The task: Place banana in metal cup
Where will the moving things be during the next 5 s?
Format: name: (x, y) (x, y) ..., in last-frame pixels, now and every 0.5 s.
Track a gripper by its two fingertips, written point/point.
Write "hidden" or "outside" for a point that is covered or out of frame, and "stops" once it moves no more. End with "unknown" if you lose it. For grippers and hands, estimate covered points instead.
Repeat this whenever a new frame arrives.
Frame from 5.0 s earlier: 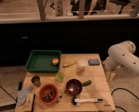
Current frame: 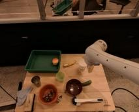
white paper cup: (82, 65) (83, 64) (83, 64) (83, 63) (83, 63) (84, 62) (84, 62) (84, 61) (84, 60) (85, 60) (85, 59)
robot's right gripper: (89, 72)/(83, 59) (87, 70)/(81, 57) (84, 69)/(78, 56) (82, 68)/(77, 55) (79, 67)/(75, 55) (78, 66)/(73, 54) (77, 66)/(73, 55) (75, 68)/(72, 56) (75, 68)/(72, 57) (76, 69)/(72, 58) (76, 70)/(72, 59)

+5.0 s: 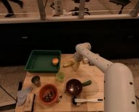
robot's right gripper: (76, 70)/(72, 59) (76, 70)/(72, 60) (76, 71)/(72, 60) (76, 71)/(73, 61) (77, 71)/(73, 61) (77, 71)/(73, 61) (78, 71)/(73, 61) (78, 71)/(73, 61) stops

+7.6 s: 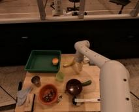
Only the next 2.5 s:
robot's right gripper: (80, 72)/(73, 63) (79, 71)/(72, 62) (76, 70)/(69, 61) (73, 68)/(70, 64) (73, 66)/(72, 66) (73, 66)/(73, 65)

